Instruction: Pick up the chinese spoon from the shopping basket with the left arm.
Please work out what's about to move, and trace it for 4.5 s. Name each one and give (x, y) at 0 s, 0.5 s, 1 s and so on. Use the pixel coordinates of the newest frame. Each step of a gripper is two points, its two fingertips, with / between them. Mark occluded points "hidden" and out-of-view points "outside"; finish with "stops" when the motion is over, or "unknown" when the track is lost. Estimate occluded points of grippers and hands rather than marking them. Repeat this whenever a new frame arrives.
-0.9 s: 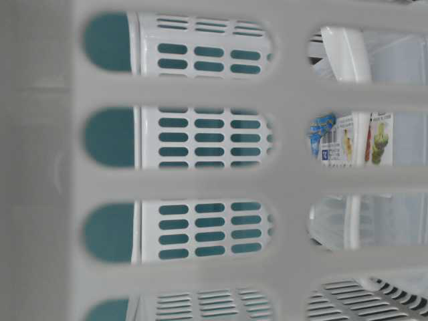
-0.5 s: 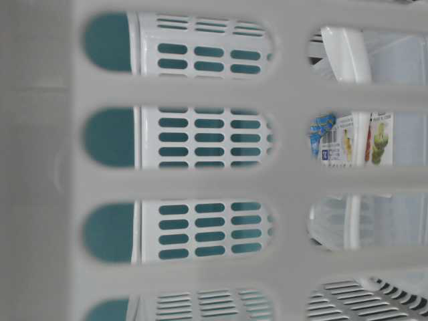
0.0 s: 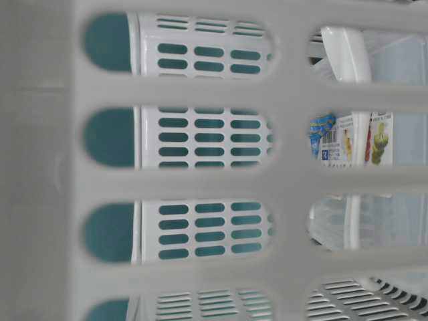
white chinese spoon: (355, 137) (355, 137) (355, 137) (361, 136) (367, 136) hidden hidden hidden hidden hidden
black robot gripper: outside (179, 208)/(178, 226) (332, 143)/(328, 154) (364, 141)/(355, 150) (393, 140)/(380, 148) outside outside outside outside outside

